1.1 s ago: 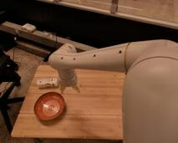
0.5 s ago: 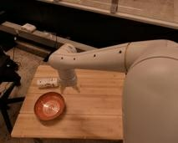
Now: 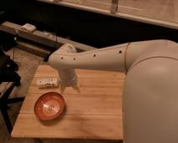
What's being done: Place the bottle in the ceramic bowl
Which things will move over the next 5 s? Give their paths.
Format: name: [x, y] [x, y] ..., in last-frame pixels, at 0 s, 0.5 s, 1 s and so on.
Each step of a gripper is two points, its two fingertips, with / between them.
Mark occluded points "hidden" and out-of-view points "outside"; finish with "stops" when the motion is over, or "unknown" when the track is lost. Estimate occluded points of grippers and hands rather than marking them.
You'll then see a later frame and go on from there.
robot's right gripper: [63, 96]/[80, 94] [63, 96]/[80, 94] [63, 96]/[80, 94] [63, 96]/[80, 94] [60, 92]/[76, 88] [54, 88]/[67, 79] [53, 84]/[63, 75] [51, 84]/[60, 74] [49, 86]/[57, 76] [47, 89]/[54, 79] [46, 90]/[53, 81]

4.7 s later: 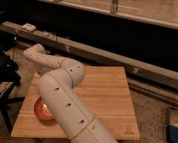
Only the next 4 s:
clear plastic bottle with white label: hidden hidden [48, 83] [50, 80] [49, 86] [46, 98] [48, 100] [47, 100] [45, 102]
robot's right gripper: [46, 90]/[53, 80] [47, 90]/[52, 83] [49, 84]/[50, 83] [52, 81]/[53, 80] [49, 89]/[51, 87] [45, 104]/[48, 100] [42, 109]/[52, 97] [40, 111]/[52, 95] [40, 111]/[52, 95]

